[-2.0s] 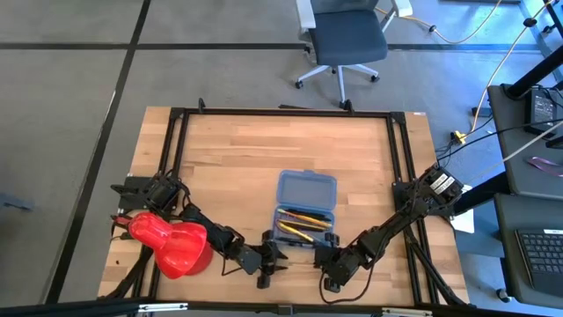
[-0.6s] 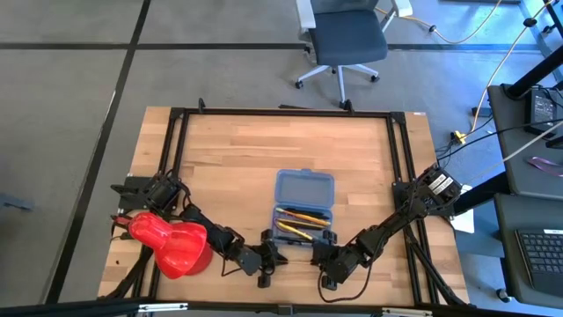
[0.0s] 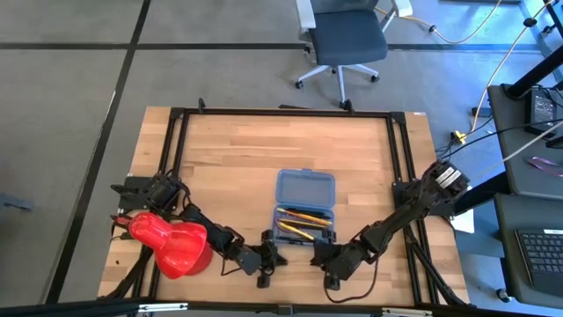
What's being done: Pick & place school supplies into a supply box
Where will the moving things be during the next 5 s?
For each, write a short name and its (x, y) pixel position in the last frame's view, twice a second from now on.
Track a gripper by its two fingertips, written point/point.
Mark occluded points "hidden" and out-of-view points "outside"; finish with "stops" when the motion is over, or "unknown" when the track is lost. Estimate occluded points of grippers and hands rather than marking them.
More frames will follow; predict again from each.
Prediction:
tan wooden pencil: (301, 262) (300, 263) (304, 245) (305, 235) (306, 226) (306, 222) (306, 222) (306, 229) stops
robot's left gripper: (286, 263)/(286, 264) (286, 266)/(286, 266) (283, 245)/(283, 245) (285, 227)/(285, 228) (285, 221)/(286, 226) (290, 222)/(290, 225) (290, 226)/(290, 226) (286, 225)/(286, 225) (284, 222)/(284, 223) stops
robot's right gripper: (311, 265)/(311, 263) (313, 264)/(313, 261) (326, 247)/(326, 245) (331, 233)/(331, 230) (344, 215)/(344, 213) (341, 210)/(342, 208) (338, 199)/(339, 197) (337, 198)/(339, 189) (337, 199)/(341, 191) (333, 197)/(335, 188) (326, 193)/(327, 183)

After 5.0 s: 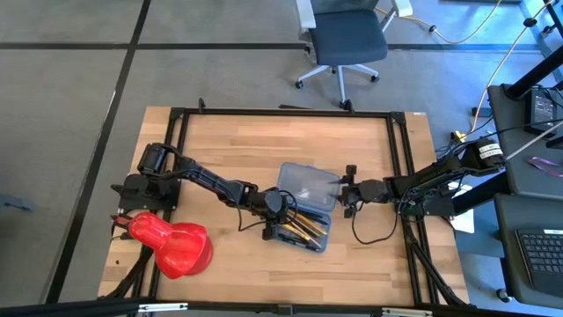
blue plastic supply box: (305, 208) (304, 208) (301, 213) (299, 217) (297, 217) (297, 216) (296, 214) (295, 211) stops
tan wooden pencil: (304, 232) (304, 231) (299, 230) (296, 228) (295, 226) (295, 224) (294, 222) (293, 220) (292, 217) stops
robot's left gripper: (286, 220)/(286, 220) (287, 218)/(287, 218) (288, 215)/(288, 215) (292, 206)/(292, 206) (299, 191)/(299, 191) (311, 186)/(311, 186) (312, 182)/(312, 183) (314, 178)/(314, 178) (315, 173)/(315, 173) (315, 173)/(315, 173) (307, 179)/(307, 179)
robot's right gripper: (327, 194)/(327, 183) (323, 191)/(324, 181) (323, 206)/(321, 195) (319, 212)/(316, 201) (321, 219)/(317, 208) stops

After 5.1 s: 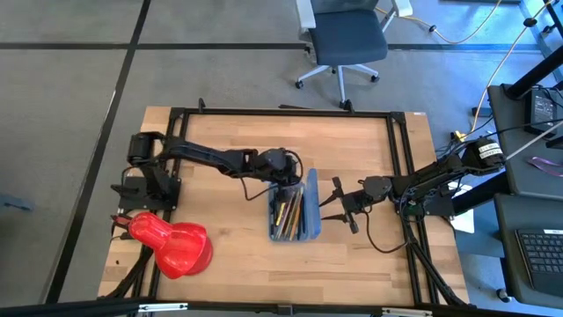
robot's left gripper: (301, 179)/(301, 179) (279, 195)/(279, 195) (260, 202)/(261, 202) (270, 200)/(270, 200) (269, 202)/(269, 202) stops
robot's right gripper: (320, 219)/(316, 208) (311, 215)/(308, 204) (289, 213)/(287, 202) (285, 216)/(284, 206) (287, 214)/(286, 204) (288, 215)/(287, 204) (290, 218)/(289, 208) (292, 224)/(290, 214) (291, 222)/(289, 212) (291, 221)/(289, 211) (289, 216)/(288, 205)

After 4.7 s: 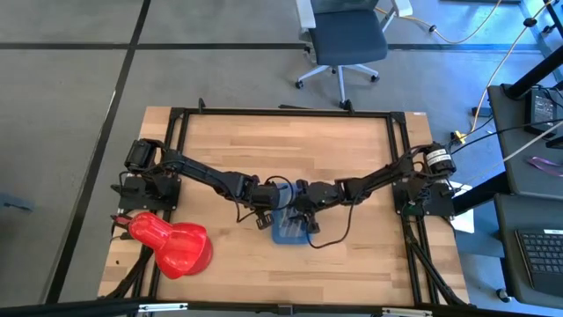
robot's left gripper: (268, 206)/(268, 206) (268, 206)/(268, 206) (270, 198)/(270, 198) (263, 185)/(263, 185) (244, 176)/(244, 176) (238, 168)/(238, 168) (230, 166)/(230, 166) (228, 169)/(228, 169) (226, 177)/(225, 178) (221, 171)/(221, 172) (219, 148)/(219, 148)
robot's right gripper: (290, 219)/(288, 209) (289, 216)/(288, 205) (291, 216)/(289, 205) (320, 209)/(317, 197) (340, 207)/(338, 197) (344, 201)/(341, 191) (346, 189)/(345, 179) (352, 185)/(350, 175) (355, 184)/(353, 173) (353, 170)/(354, 160) (353, 171)/(354, 161)

